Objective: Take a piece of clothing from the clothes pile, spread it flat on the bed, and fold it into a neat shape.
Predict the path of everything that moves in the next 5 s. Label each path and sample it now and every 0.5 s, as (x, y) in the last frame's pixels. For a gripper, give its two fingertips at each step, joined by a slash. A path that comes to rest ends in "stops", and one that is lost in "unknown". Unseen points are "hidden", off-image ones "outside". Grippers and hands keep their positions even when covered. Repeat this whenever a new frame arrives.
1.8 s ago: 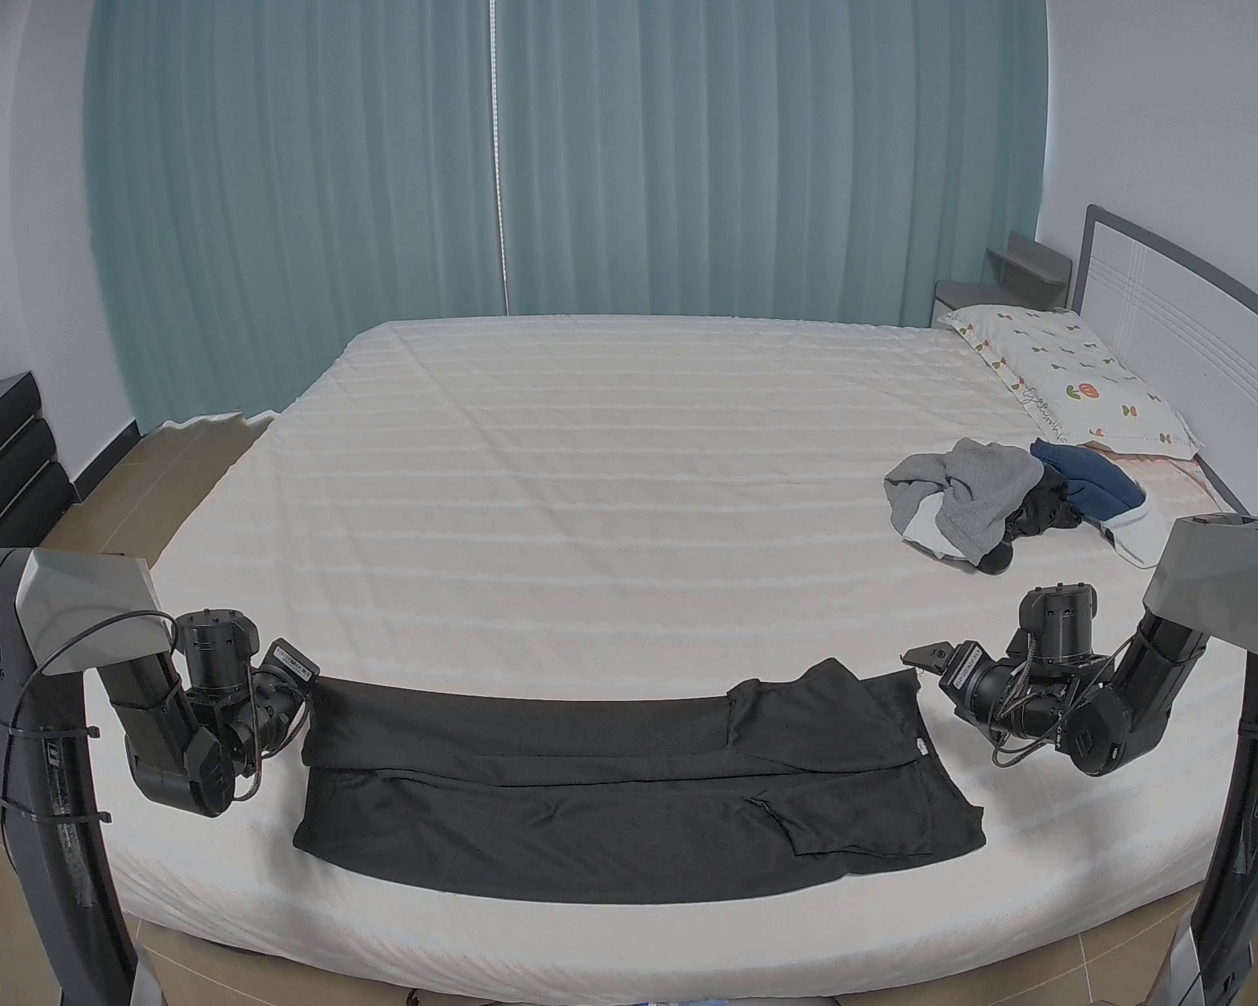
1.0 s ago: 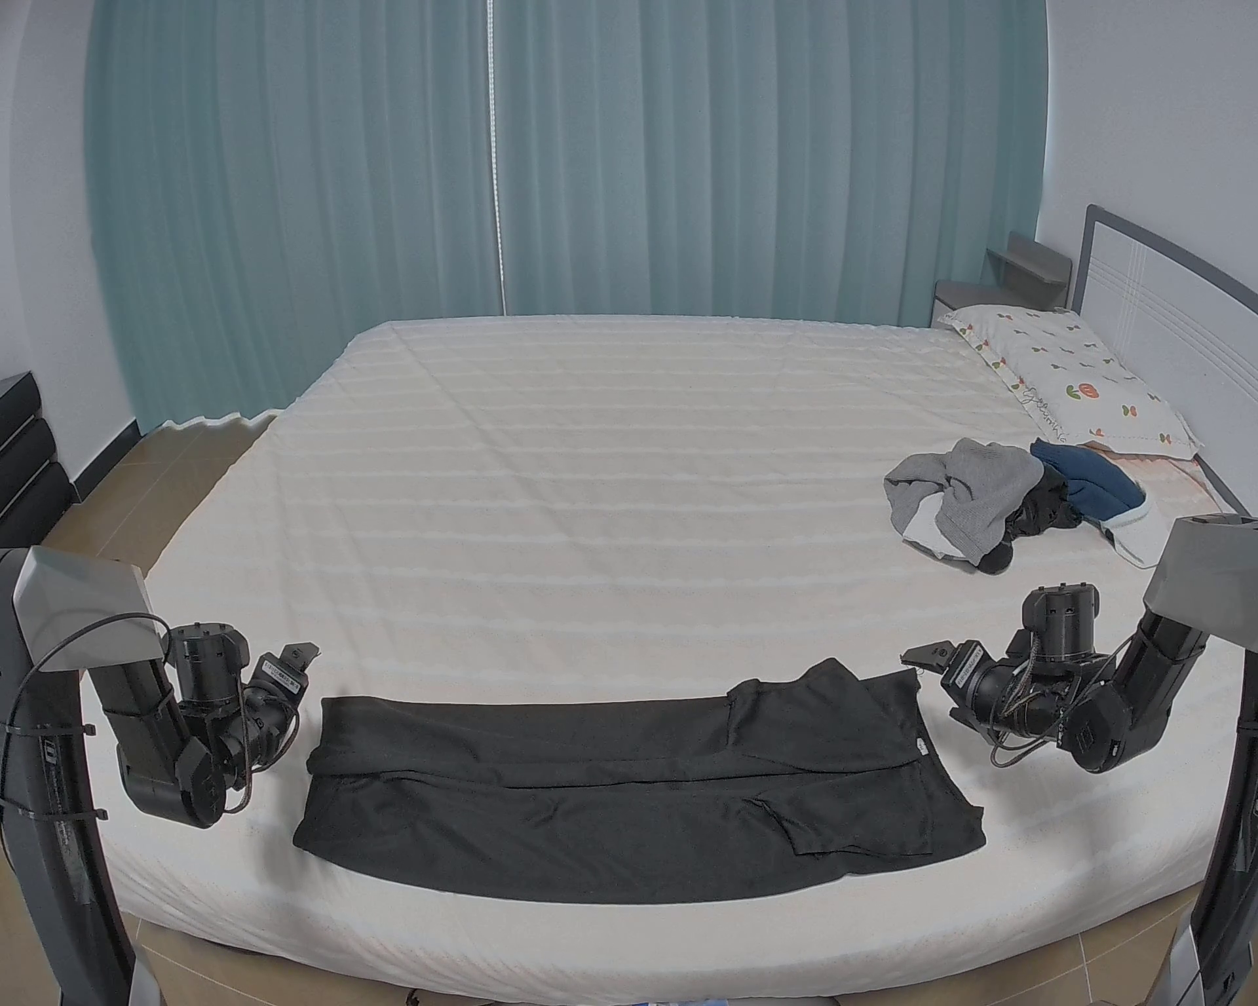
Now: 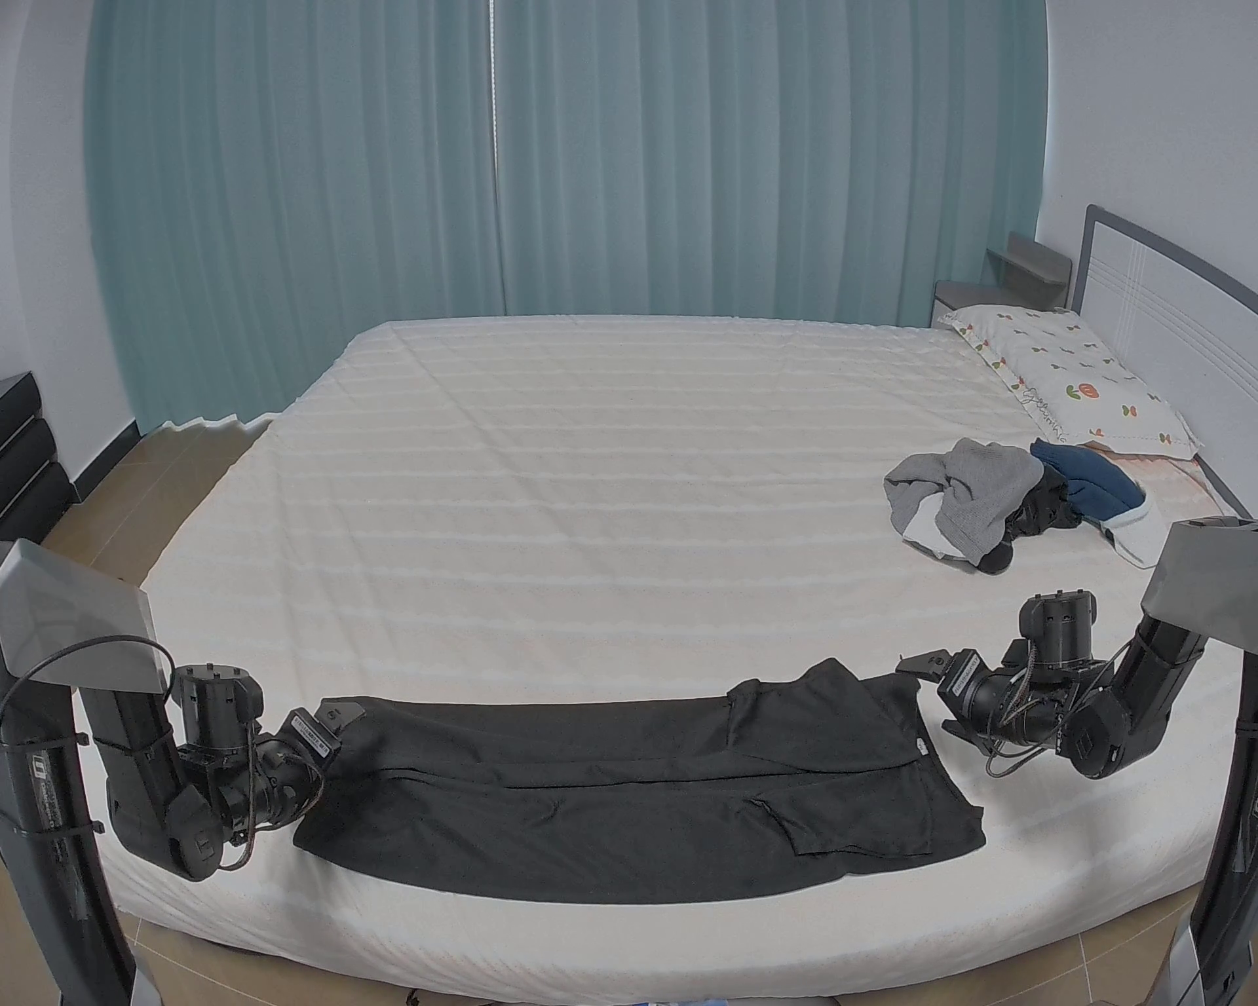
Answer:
robot's left gripper: (311, 777)/(356, 715) (323, 766)/(333, 752) (313, 776)/(316, 774) (303, 775)/(307, 773) (283, 793)/(328, 752) (278, 795)/(334, 745) (278, 795)/(333, 744) (268, 769)/(320, 715) (303, 715)/(354, 661) (331, 714)/(354, 690) (336, 707)/(345, 697)
robot's right gripper: (903, 660)/(946, 715) (903, 660)/(947, 715) (902, 663)/(946, 719) (890, 671)/(936, 726) (876, 696)/(926, 748) (883, 728)/(901, 745) (898, 748)/(901, 751) (889, 699)/(942, 748) (915, 671)/(961, 725) stops

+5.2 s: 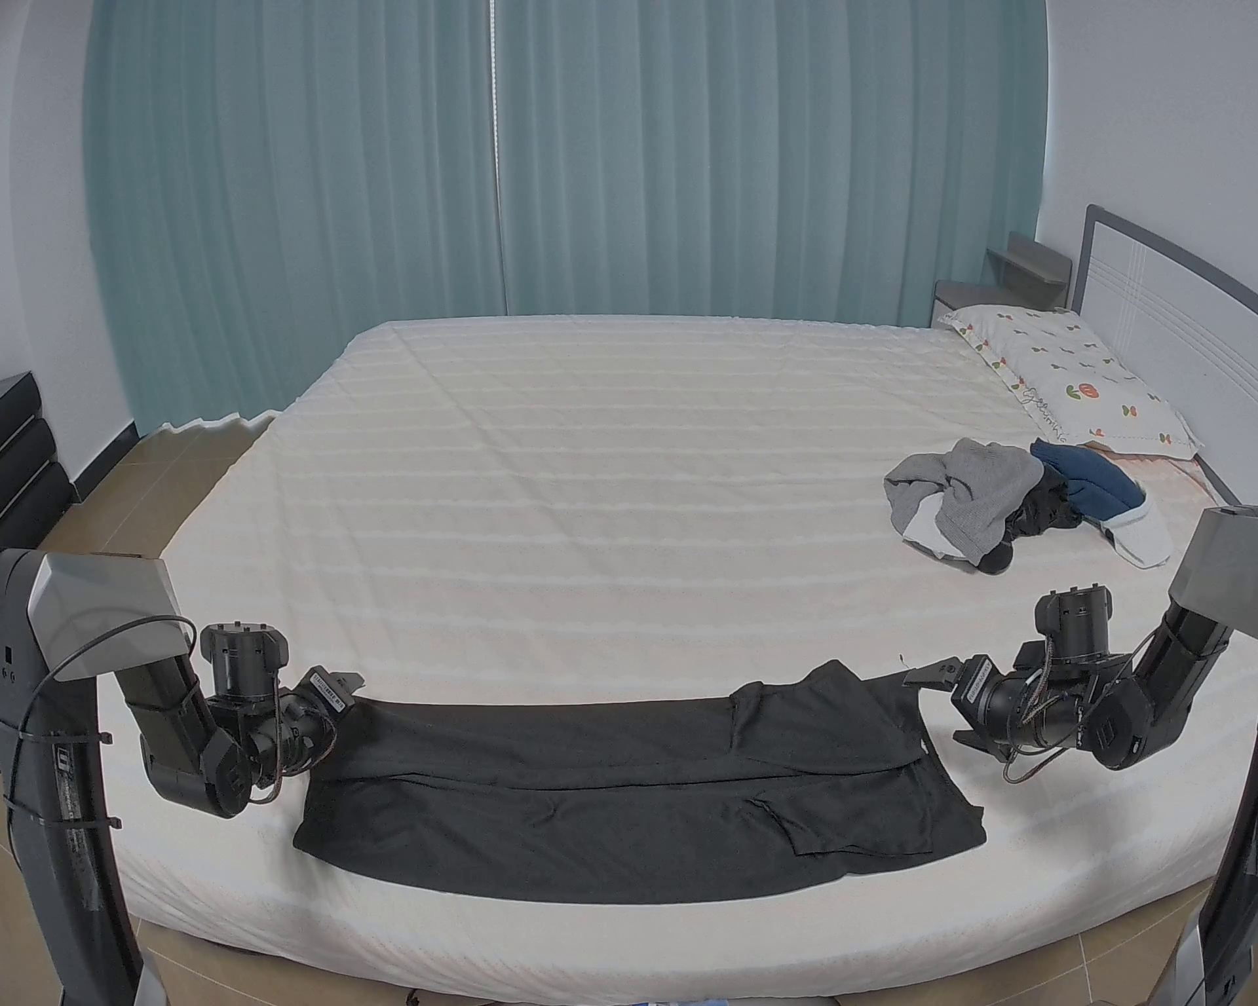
black garment: (647, 790) (647, 790) (647, 790) (646, 790) (645, 790) (646, 778) (648, 759) (648, 744) (653, 731) (618, 731) (583, 731)
robot's left gripper: (321, 726)/(362, 678) (326, 750)/(382, 710) (323, 763)/(383, 739) (340, 775)/(376, 762) (350, 768)/(355, 766) (349, 770)/(354, 768) (349, 766)/(354, 765) (350, 748)/(354, 746) (362, 709)/(366, 705) (381, 705)/(386, 701) (451, 671)/(457, 667)
robot's right gripper: (911, 672)/(957, 726) (901, 674)/(946, 731) (900, 674)/(945, 731) (899, 676)/(944, 732) (909, 668)/(952, 726) (940, 637)/(971, 703) (943, 631)/(969, 699) (954, 619)/(972, 692) (952, 621)/(967, 694) (960, 610)/(972, 682) (954, 620)/(966, 691)

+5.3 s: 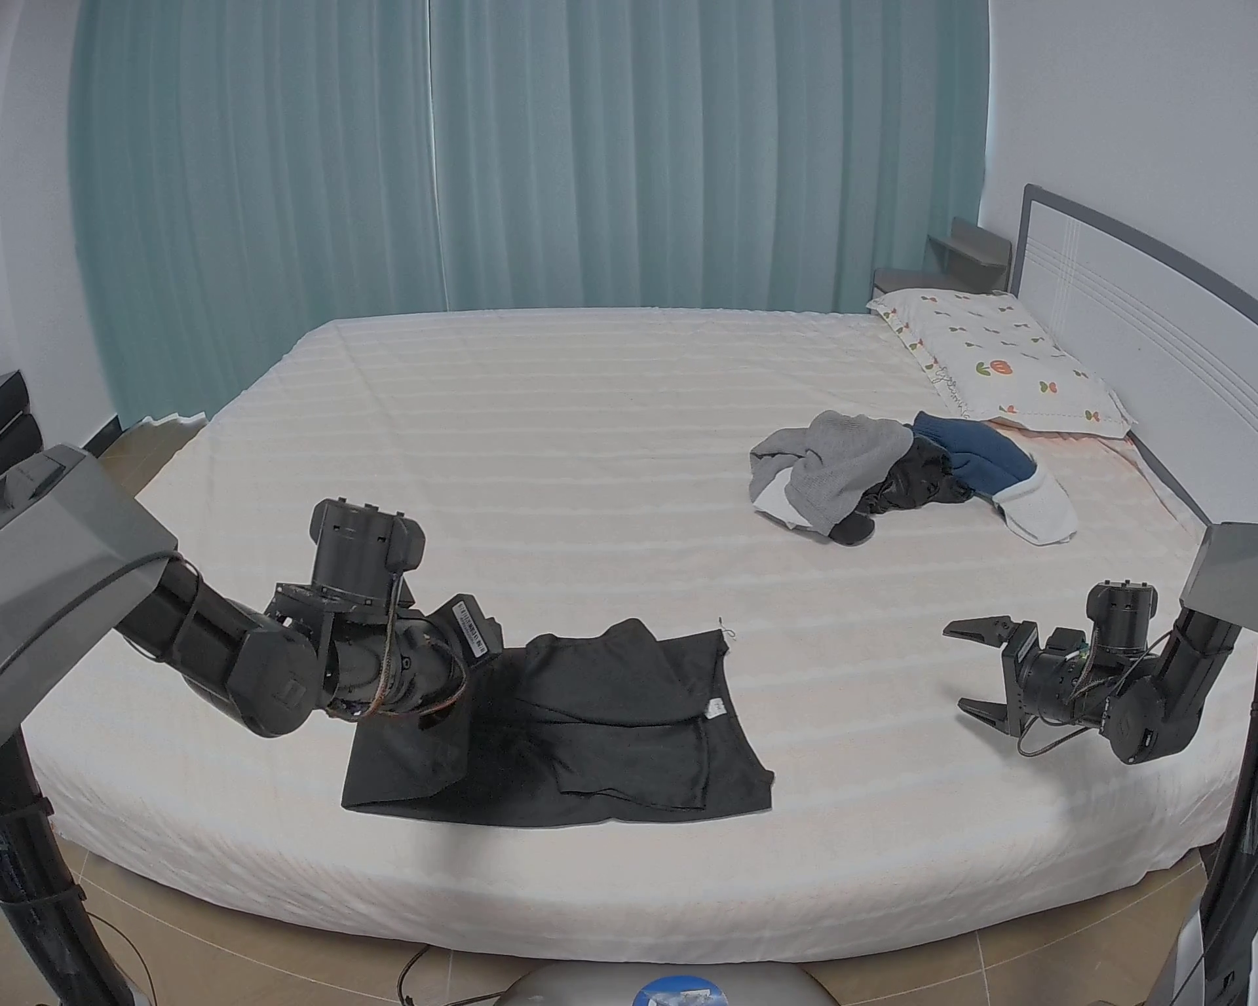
black garment: (562, 731) (503, 729) (495, 741) (498, 740) (500, 739) (508, 739) (518, 739) (529, 739) (613, 742) (694, 746) (712, 752)
robot's left gripper: (492, 654)/(499, 650) (556, 645)/(563, 641) (551, 673)/(616, 632) (490, 690)/(570, 629) (419, 737)/(474, 656) (404, 754)/(448, 669) (388, 740)/(425, 652) (378, 744)/(411, 655) (374, 739)/(404, 651) (376, 747)/(407, 660) (378, 752)/(409, 665)
robot's right gripper: (951, 623)/(964, 693) (948, 625)/(961, 695) (946, 629)/(961, 698) (946, 630)/(961, 699) (944, 631)/(960, 700) (944, 632)/(960, 701) (911, 639)/(932, 707) (866, 640)/(901, 705) (808, 686)/(869, 721) (806, 726)/(872, 746) (860, 763)/(864, 763)

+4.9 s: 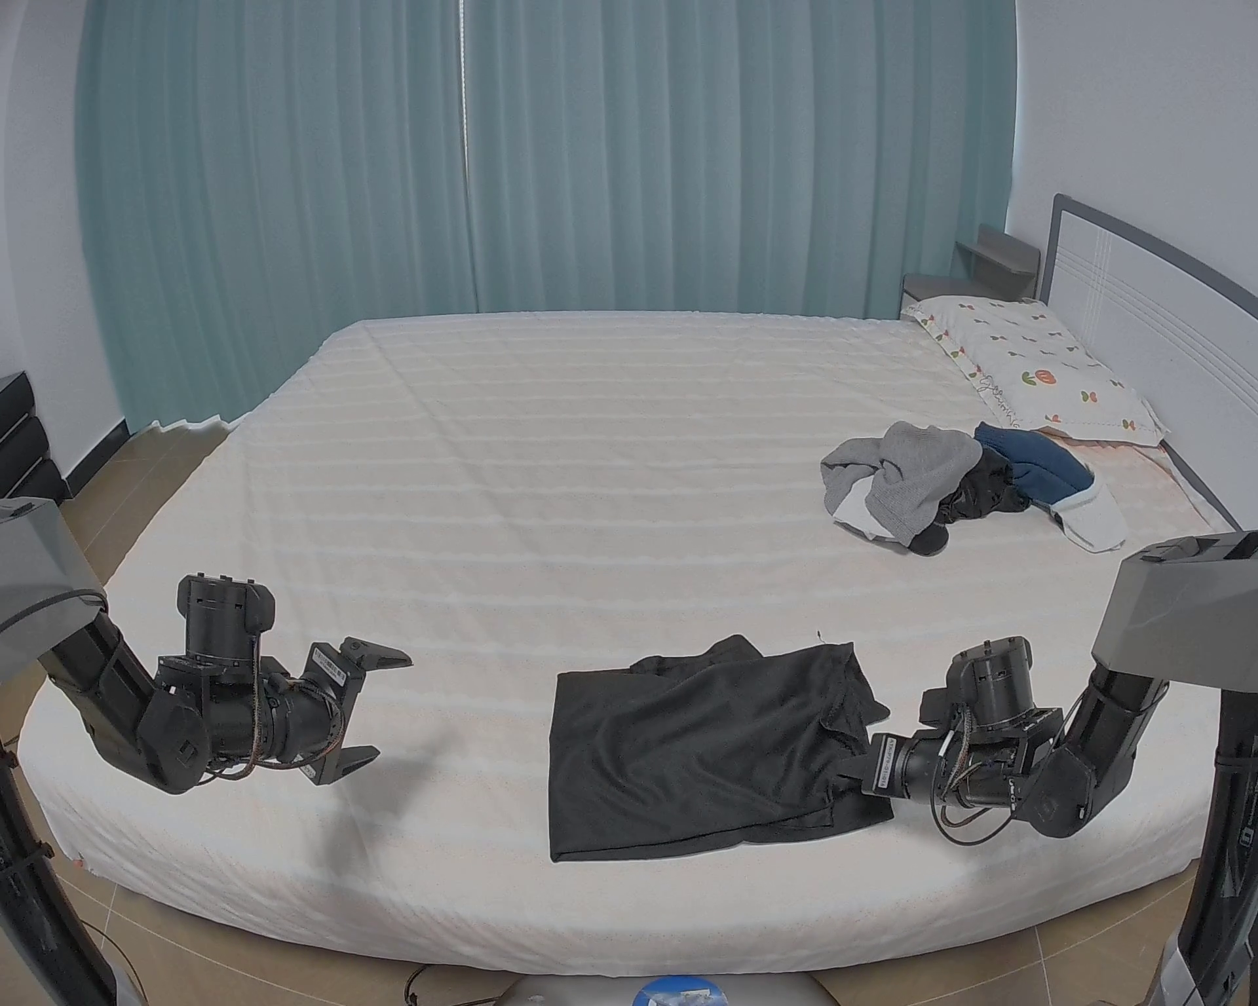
black garment: (712, 752) (712, 752) (713, 752) (714, 752) (714, 752) (714, 752) (715, 752) (713, 741) (710, 723) (648, 727) (611, 731)
robot's left gripper: (378, 751)/(408, 664) (378, 754)/(409, 668) (378, 755)/(409, 668) (380, 759)/(412, 673) (381, 761)/(414, 677) (383, 763)/(416, 678) (384, 764)/(418, 680) (391, 764)/(425, 679) (401, 750)/(435, 665) stops
robot's right gripper: (850, 758)/(857, 759) (870, 772)/(876, 773) (857, 714)/(923, 734) (826, 632)/(884, 674) (831, 645)/(852, 664) (855, 646)/(858, 649) (840, 620)/(882, 669) (847, 627)/(892, 681) (840, 626)/(887, 680) (835, 630)/(884, 683) (728, 634)/(782, 693)

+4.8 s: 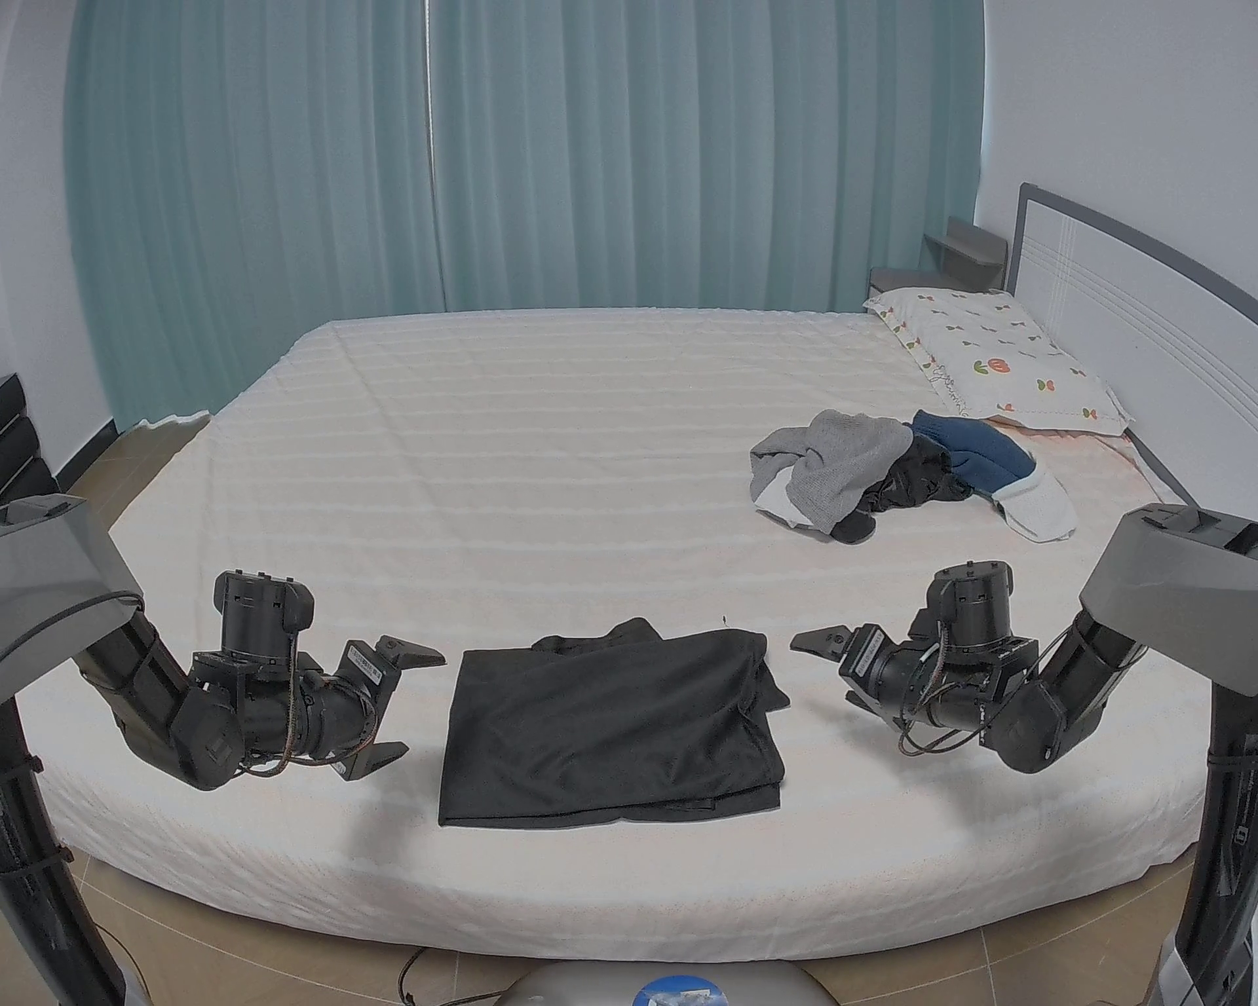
black garment: (611, 729) (609, 733) (609, 733) (615, 733) (628, 734) (636, 745) (641, 763) (647, 780) stops
robot's left gripper: (403, 746)/(437, 661) (395, 744)/(428, 660) (394, 746)/(427, 661) (395, 746)/(427, 661) (391, 737)/(416, 648) (391, 739)/(418, 651) (391, 737)/(421, 650) (419, 707)/(470, 637) (474, 720)/(540, 667) (484, 717)/(527, 686) (490, 707)/(494, 704)
robot's right gripper: (783, 634)/(835, 688) (686, 658)/(743, 712) (723, 640)/(776, 695) (746, 641)/(798, 696) (754, 641)/(806, 697) (768, 649)/(821, 702) (773, 679)/(833, 721) (770, 740)/(832, 772) (765, 755)/(826, 785) (758, 767)/(820, 793) (777, 793)/(833, 803)

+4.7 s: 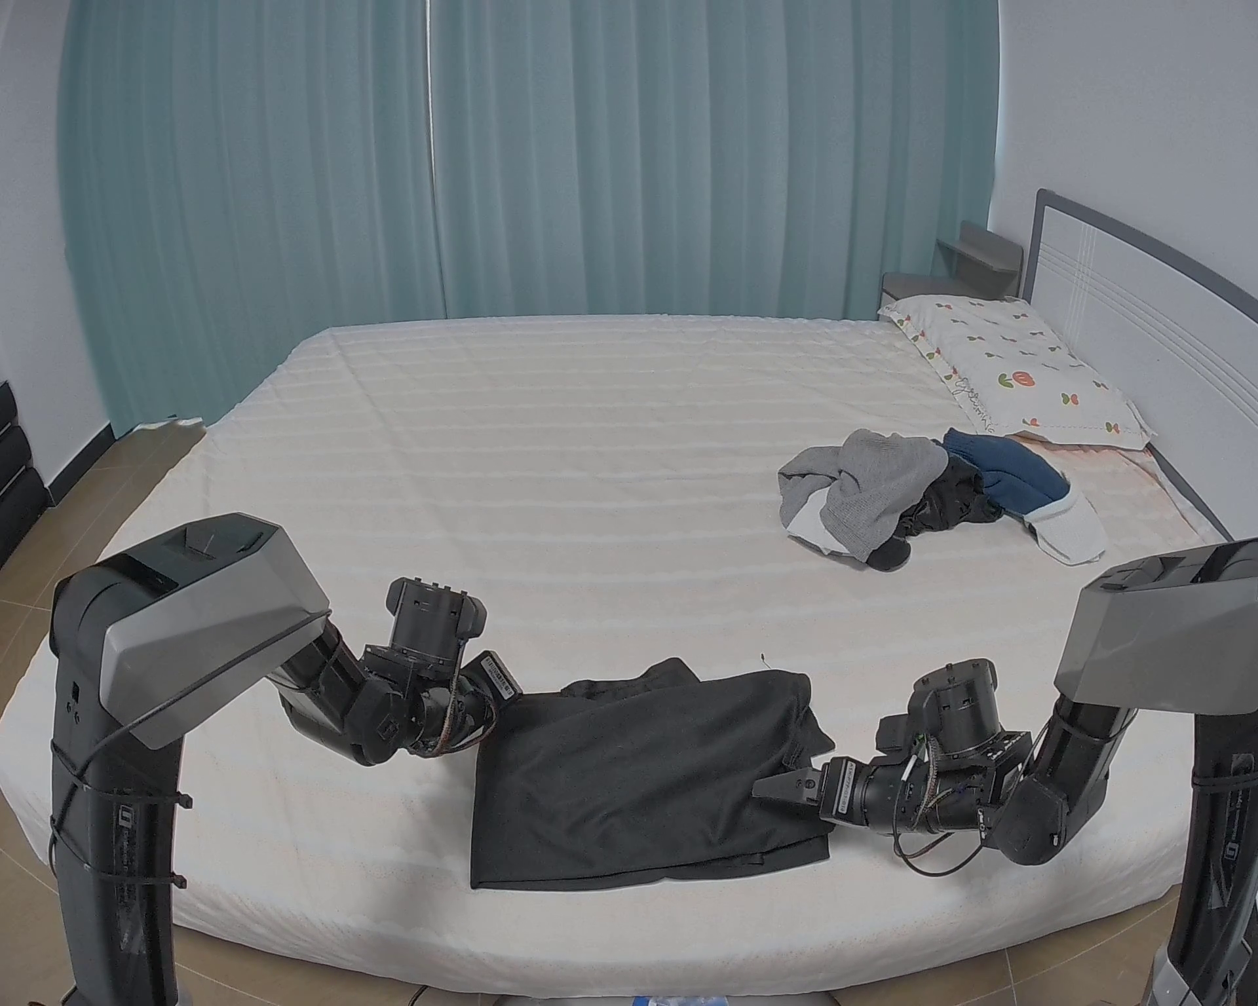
robot's left gripper: (494, 702)/(498, 699) (488, 708)/(491, 705) (485, 708)/(488, 705) (455, 736)/(518, 681) (455, 723)/(512, 662) (455, 721)/(513, 661) (459, 722)/(519, 664) (492, 700)/(501, 692) (482, 697)/(485, 694) (476, 702)/(488, 692) (450, 729)/(510, 671)
robot's right gripper: (759, 780)/(824, 801) (808, 801)/(819, 802) (821, 813)/(825, 813) (793, 774)/(863, 777) (774, 666)/(831, 705) (789, 665)/(797, 672) (805, 659)/(808, 661) (806, 660)/(809, 662) (807, 653)/(809, 656) (802, 654)/(811, 662) (803, 701)/(859, 738)

